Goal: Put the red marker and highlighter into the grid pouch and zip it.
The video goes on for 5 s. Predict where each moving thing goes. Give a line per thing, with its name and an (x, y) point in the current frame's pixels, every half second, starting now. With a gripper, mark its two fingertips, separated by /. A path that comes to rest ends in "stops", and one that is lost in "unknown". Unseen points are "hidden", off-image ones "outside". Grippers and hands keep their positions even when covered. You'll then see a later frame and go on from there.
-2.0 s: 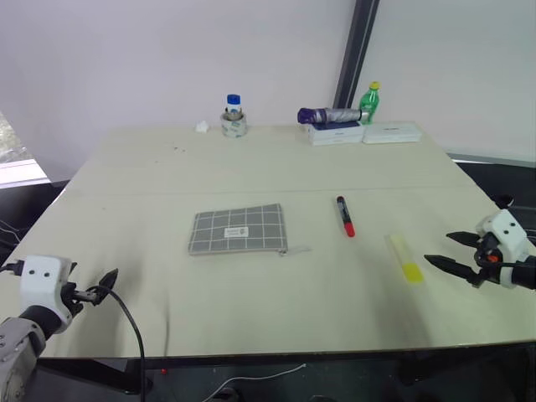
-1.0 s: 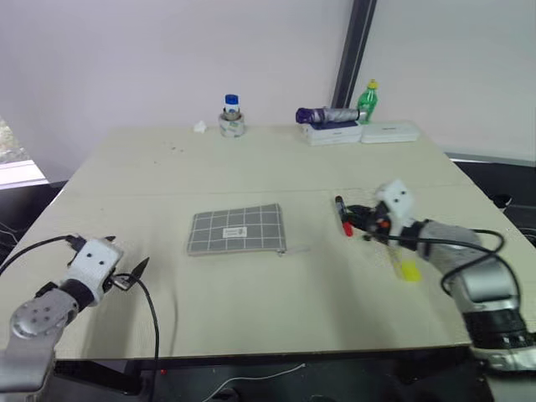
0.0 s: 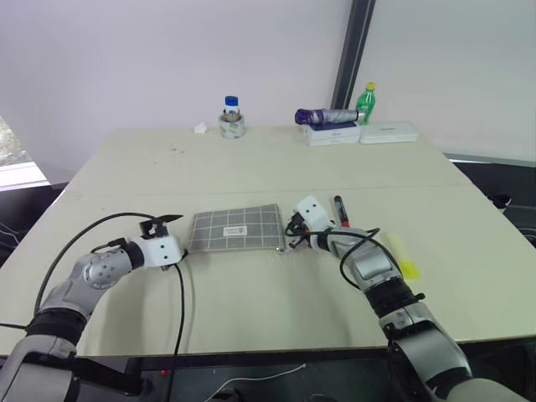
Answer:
grey grid pouch: (237, 229) (229, 230) (221, 234) (220, 230) (240, 211) (250, 203) (256, 203) (263, 206) (269, 208) (262, 206) (255, 206)
left gripper: (188, 250)/(183, 216) (192, 255)/(188, 217) (199, 260)/(193, 230) (198, 250)/(198, 245) (224, 233)/(219, 228) (231, 229)/(227, 225) (238, 229)/(234, 226) (242, 227)/(238, 224) (245, 224)/(241, 222) (241, 225)/(236, 222) (236, 226)/(232, 223)
right gripper: (286, 228)/(289, 225) (273, 225)/(276, 223) (266, 227)/(269, 224) (275, 218)/(277, 216) (283, 204)/(286, 202) (283, 205)/(297, 191) (285, 199)/(290, 195) (261, 219)/(265, 216) (243, 237)/(248, 232) (287, 233)/(295, 222) (338, 227)/(348, 213)

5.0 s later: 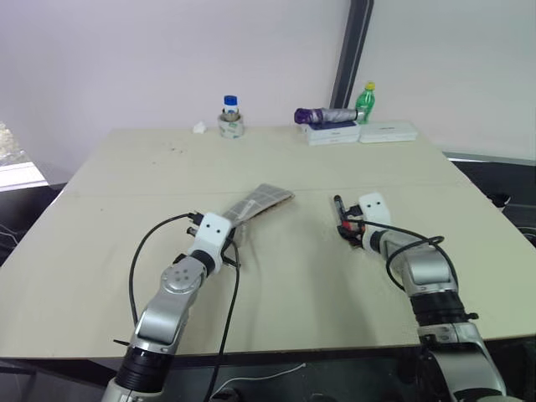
grey grid pouch: (255, 206) (254, 201) (260, 203) (266, 203) (269, 205) (270, 206) (277, 213) (286, 220) (291, 215) (290, 210) (291, 208)
red and black marker: (343, 216) (337, 206) (307, 214) (307, 221) (313, 221) (321, 214) (310, 221) (296, 228) (289, 222) (287, 217) (288, 215)
yellow highlighter: hidden (402, 255) (402, 255) (402, 255) (402, 255) (402, 255) (402, 255) (403, 256) (406, 257) (403, 252) (398, 244)
left gripper: (236, 226)/(232, 223) (237, 222)/(233, 219) (242, 224)/(238, 220) (248, 225)/(243, 222) (249, 225)/(245, 222) (250, 227)/(246, 224) (254, 233)/(250, 229) (260, 237)/(257, 232) (264, 233)/(260, 229) (265, 229)/(261, 225) (267, 227)/(263, 223)
right gripper: (338, 227)/(348, 213) (345, 220)/(351, 214) (319, 226)/(325, 218) (319, 232)/(324, 222) (326, 232)/(332, 222) (334, 225)/(341, 215) (322, 231)/(327, 221) (320, 239)/(325, 223) (338, 237)/(350, 208) (374, 245)/(389, 223) (391, 250)/(403, 238)

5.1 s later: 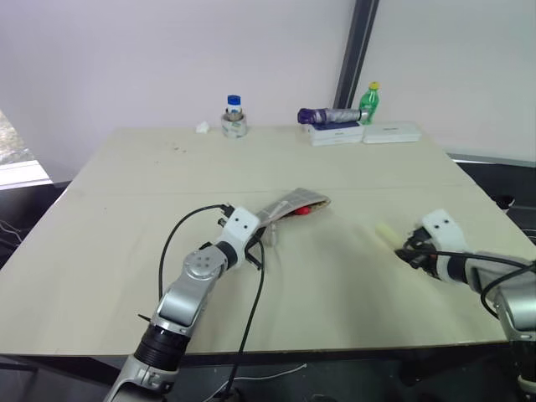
grey grid pouch: (291, 208) (296, 211) (302, 215) (307, 219) (310, 218) (307, 207) (312, 198) (313, 198) (315, 198) (307, 210) (308, 212)
red and black marker: (288, 214) (296, 216) (306, 218) (317, 220) hidden (314, 203) hidden hidden (325, 190) hidden hidden
yellow highlighter: (397, 242) (365, 232) (348, 231) (332, 229) (317, 227) (300, 210) hidden hidden hidden hidden hidden
left gripper: (267, 226)/(263, 222) (270, 228)/(267, 224) (275, 231)/(271, 226) (279, 234)/(276, 229) (287, 239)/(284, 234) (278, 221)/(274, 219) (286, 215)/(281, 212) (287, 216)/(283, 212) (289, 216)/(285, 213) (281, 220)/(276, 218) (281, 223)/(276, 220)
right gripper: (394, 251)/(405, 241) (364, 239)/(376, 227) (347, 238)/(358, 226) (331, 238)/(340, 224) (312, 245)/(320, 218) (318, 239)/(327, 199) (286, 229)/(307, 202) (285, 222)/(298, 206) (288, 218)/(292, 214) (325, 200)/(328, 198) (357, 191)/(360, 188)

